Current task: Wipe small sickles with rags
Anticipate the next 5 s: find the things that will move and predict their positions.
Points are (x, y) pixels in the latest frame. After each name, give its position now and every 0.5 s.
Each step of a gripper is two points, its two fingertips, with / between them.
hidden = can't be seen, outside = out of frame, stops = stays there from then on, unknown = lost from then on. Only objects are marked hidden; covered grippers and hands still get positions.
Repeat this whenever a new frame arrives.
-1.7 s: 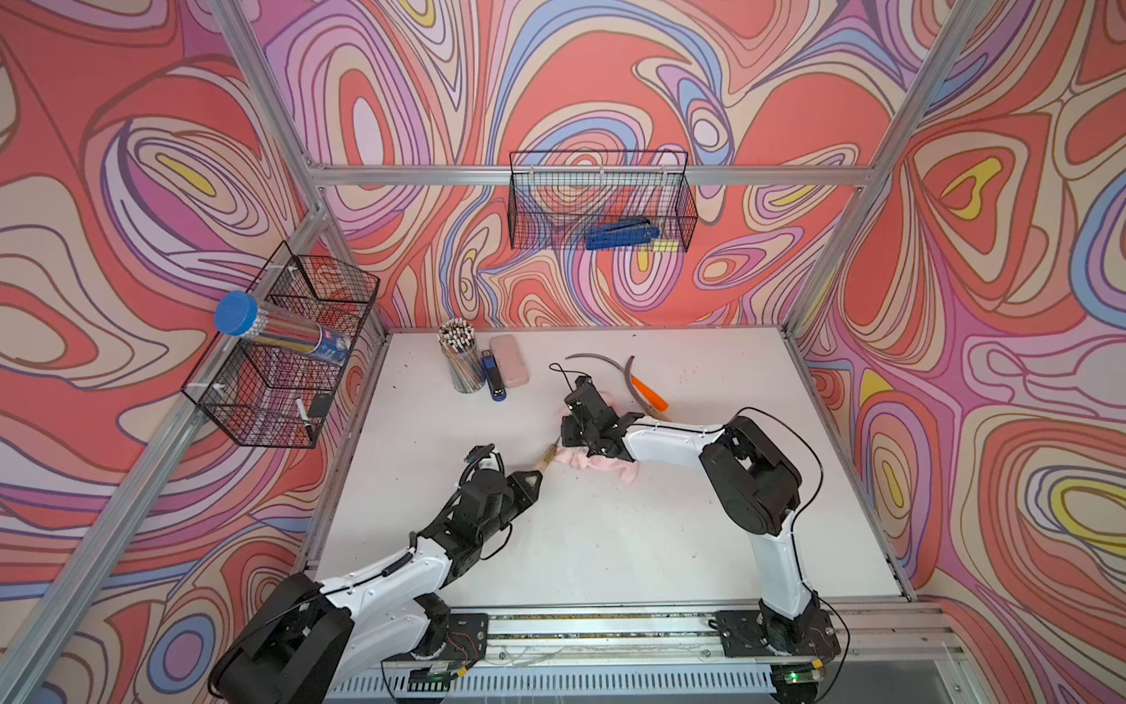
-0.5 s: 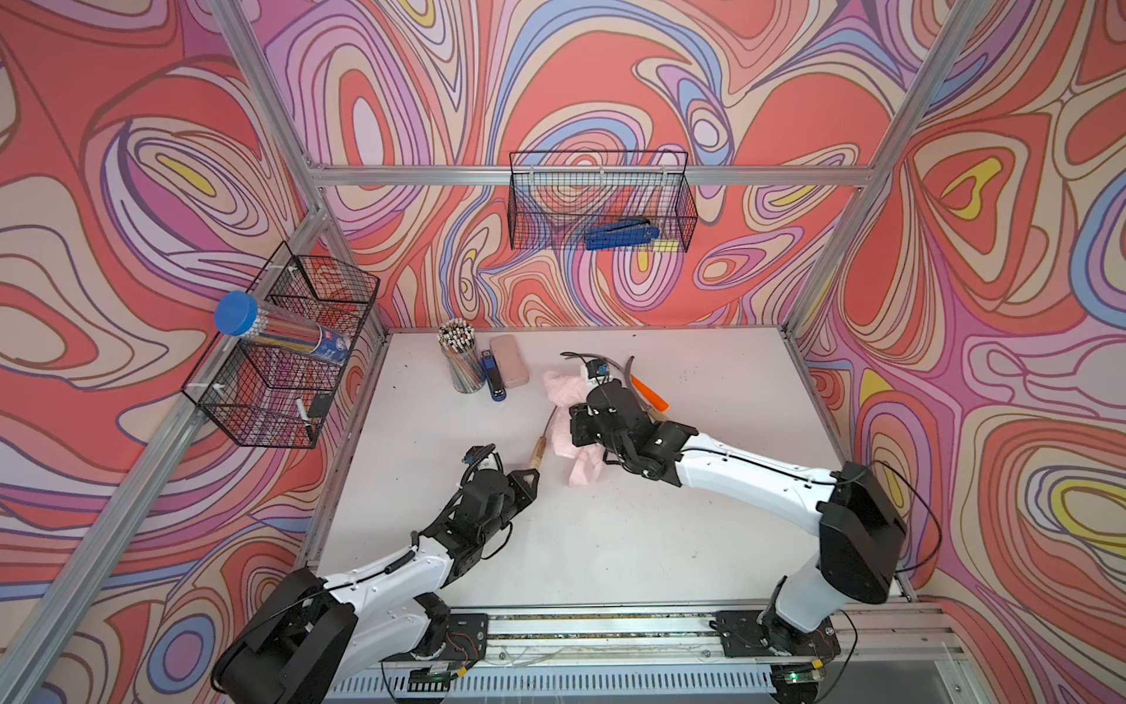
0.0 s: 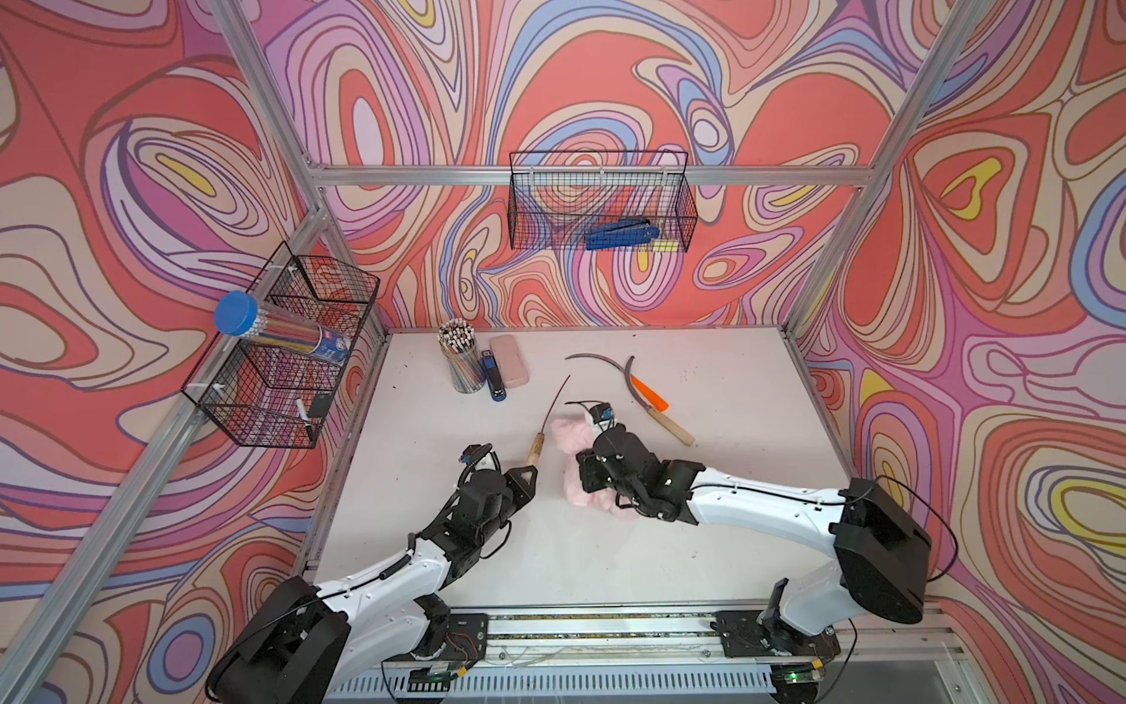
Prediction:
wooden-handled sickle: (542, 431) (525, 427) (514, 422) (519, 423) (521, 424) (525, 425) stops
pink rag: (584, 465) (558, 489) (538, 505) (531, 512) (526, 513) (542, 498) (546, 491) (540, 492) (549, 485) (546, 487) (541, 500)
robot's left gripper: (528, 474)/(533, 470) (523, 472)/(528, 468) (503, 469)/(508, 464) (505, 472)/(510, 467) (508, 471)/(513, 466) (511, 469)/(515, 464) stops
robot's right gripper: (578, 456)/(582, 455) (536, 495)/(540, 493) (524, 503)/(527, 501) (514, 511)/(517, 508) (508, 503)/(511, 501) (522, 488)/(525, 486) (547, 468)/(550, 467) (519, 487)/(523, 485) (543, 454)/(546, 453) (526, 476)/(529, 475) (520, 498)/(523, 496)

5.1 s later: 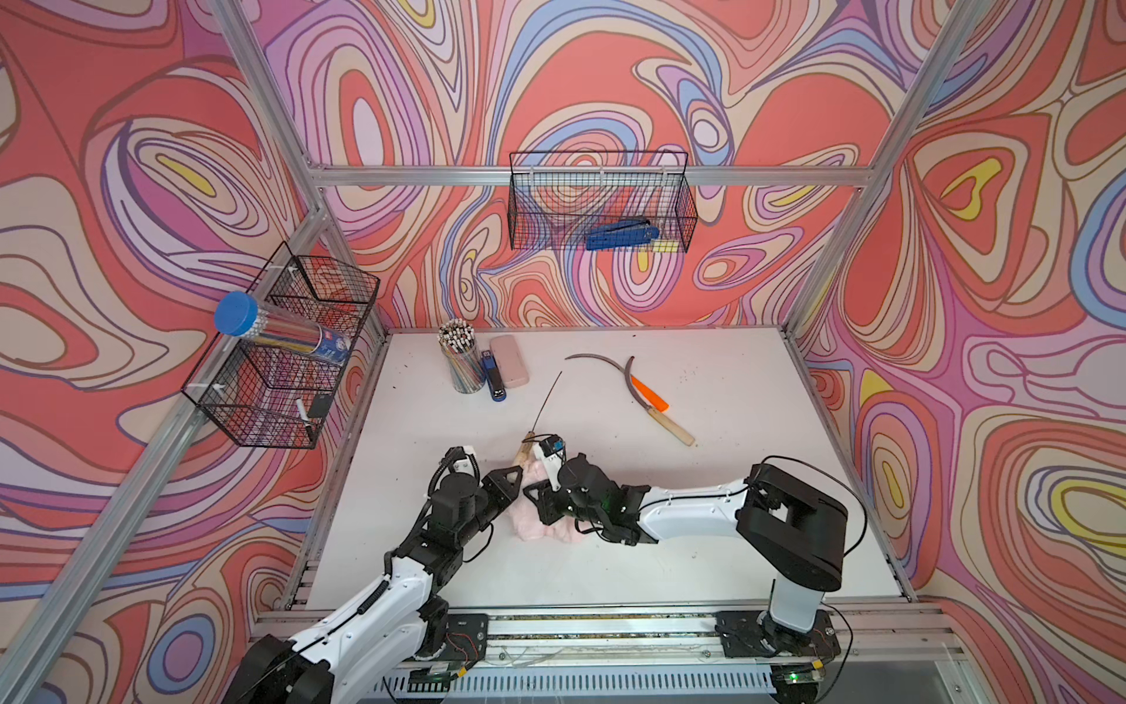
wooden-handled sickle: (531, 431) (535, 433) (523, 426) (514, 424) (512, 422) (520, 417) (528, 411) (530, 408) (521, 408) (518, 413) (526, 418)
pink rag: (542, 502) (563, 472) (557, 463) (553, 464) (550, 472) (547, 487) (545, 502) (543, 508) (541, 501) (537, 504) (573, 487)
robot's right gripper: (526, 489)/(529, 487) (544, 451)/(548, 450) (527, 440)/(531, 439) (520, 448)/(523, 446) (524, 456)/(528, 455) (551, 484)/(555, 482) (543, 506)/(546, 504) (522, 498)/(525, 496) (527, 486)/(530, 484) (517, 498)/(520, 496) (560, 472)/(563, 470)

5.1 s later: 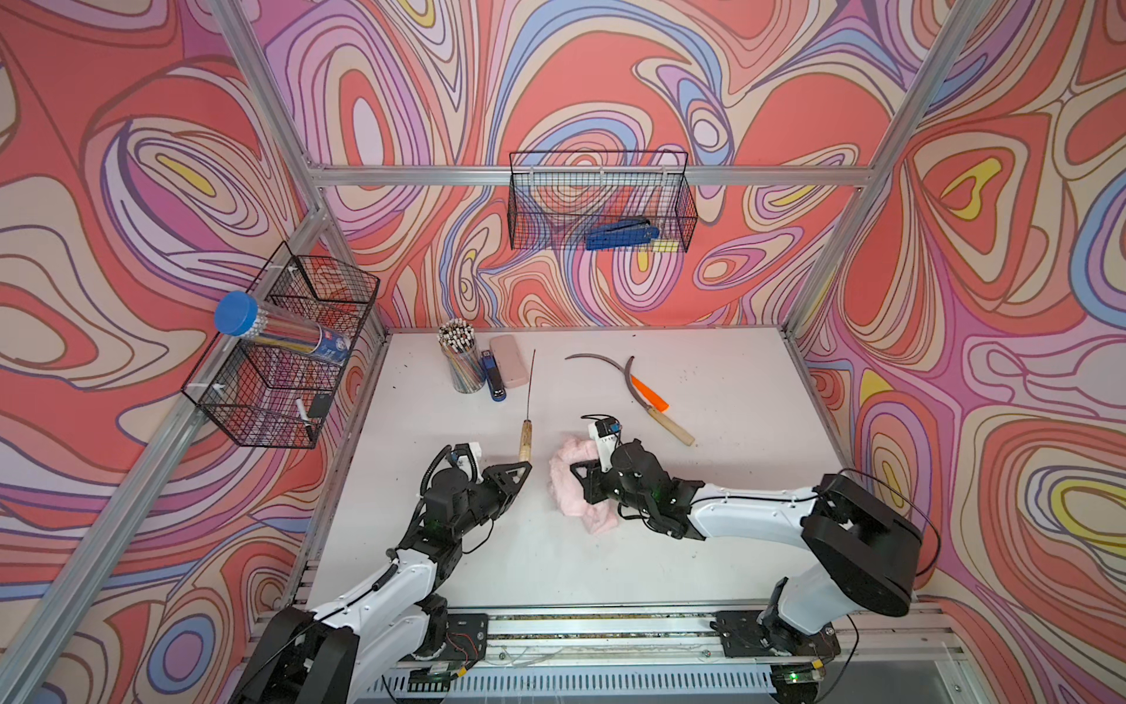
wooden-handled sickle: (528, 419) (545, 435) (547, 448) (547, 442) (545, 439) (544, 442) (543, 440) (542, 438) stops
pink rag: (582, 482) (586, 470) (577, 467) (576, 459) (574, 443) (575, 399) (575, 417) (566, 443) (566, 414) (566, 424) (558, 453)
robot's left gripper: (527, 472)/(529, 467) (538, 487)/(540, 481) (539, 500)/(541, 493) (539, 492)/(540, 486) stops
robot's right gripper: (572, 467)/(576, 466) (575, 455)/(578, 453) (568, 448)/(572, 447) (561, 445)/(564, 444) (560, 421)/(563, 420) (561, 380)/(564, 380) (571, 399)/(574, 399) (551, 446)/(554, 445) (553, 398)/(556, 398) (554, 400)/(557, 400) (541, 457)/(544, 455)

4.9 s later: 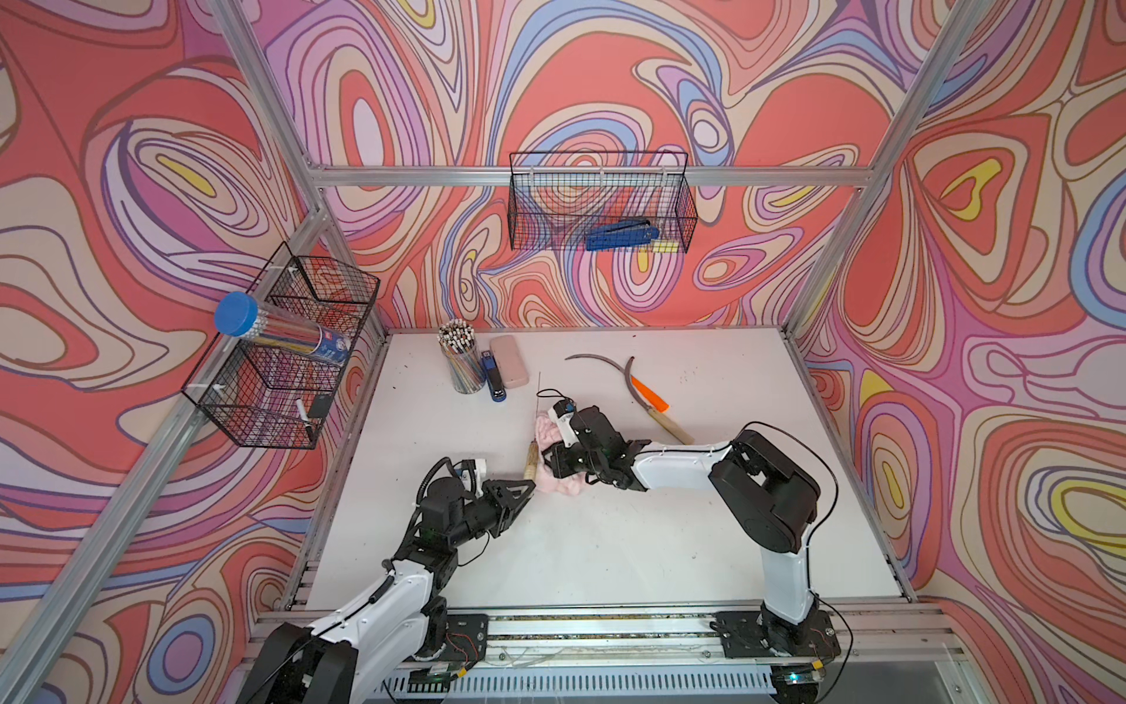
pink rag: (558, 456) (558, 436) (565, 407) (567, 387) (575, 377) (563, 405) (554, 430) (558, 408) (558, 403) (554, 425) (556, 424)
robot's right gripper: (541, 455)/(544, 454) (541, 424)/(544, 423) (552, 391)/(555, 390) (563, 365)/(566, 365) (566, 356)/(570, 356) (550, 394)/(554, 394) (538, 429)/(541, 428) (538, 404)/(541, 403) (539, 377)/(543, 377) (540, 430)/(543, 430) (538, 419)/(541, 419)

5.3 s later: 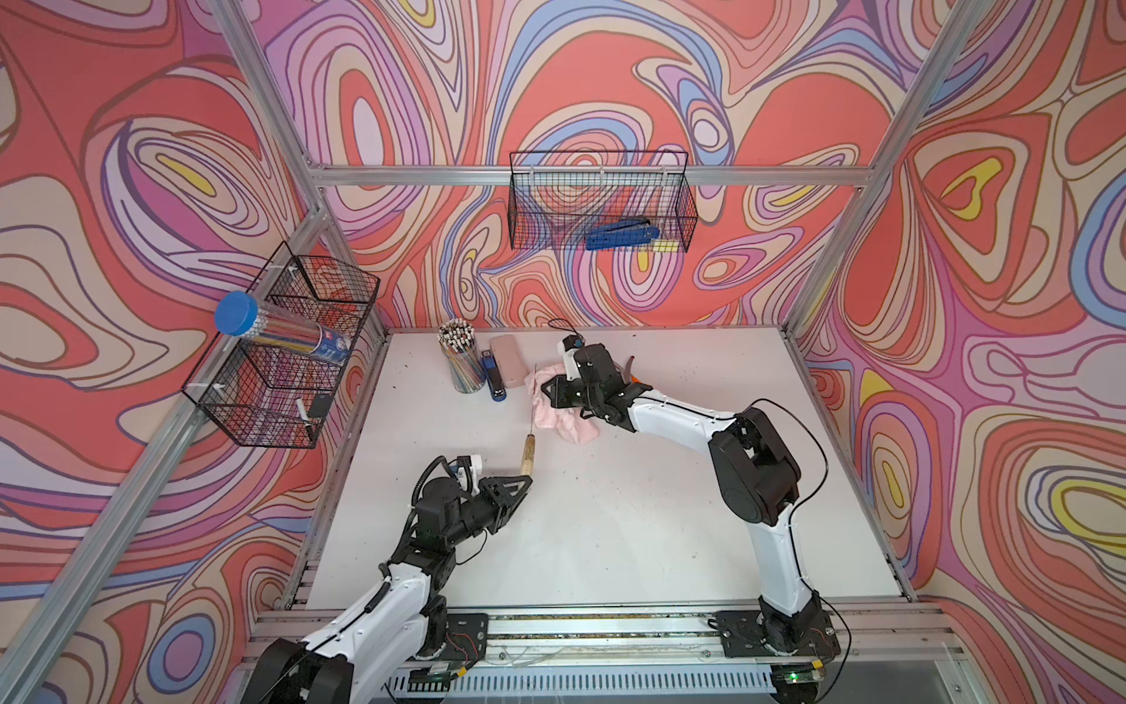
pink rag: (561, 403) (556, 385) (557, 430) (554, 432) (559, 390) (556, 406) (556, 428) (581, 401) (657, 398) (730, 437) (743, 459)
robot's left gripper: (528, 487)/(530, 482) (528, 486)/(530, 480) (528, 488)/(530, 482) (528, 487)/(530, 481) (528, 487)/(530, 482) (528, 490)/(530, 484) (527, 490)/(529, 484) (525, 496)/(527, 490) (494, 471)/(499, 466) (508, 460)/(517, 458) (508, 468)/(517, 468)
robot's right gripper: (543, 387)/(546, 387) (540, 371)/(543, 370) (544, 431)/(547, 430) (536, 429)/(539, 428) (544, 369)/(547, 369) (550, 400)/(553, 399) (537, 424)/(540, 423) (560, 378)/(564, 377) (665, 388)/(670, 387) (743, 442)/(748, 443) (749, 456)/(754, 458)

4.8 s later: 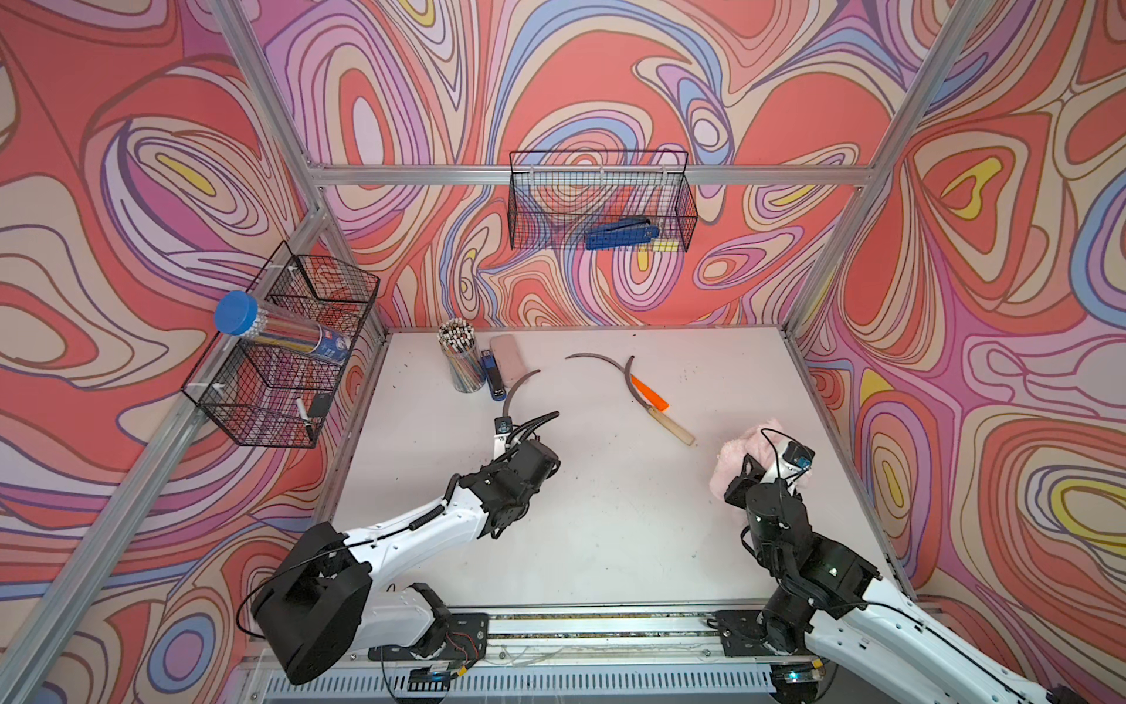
wooden-handled sickle: (512, 419) (524, 435) stops
robot's left gripper: (505, 464)/(515, 462) (513, 471)/(522, 471) (511, 475)/(520, 475) (510, 470)/(526, 470) (499, 459)/(527, 456) (560, 438)/(601, 436) (621, 434)/(659, 432) (652, 436)/(688, 434) (662, 434)/(696, 434) (651, 436)/(678, 435) (636, 447)/(659, 448)

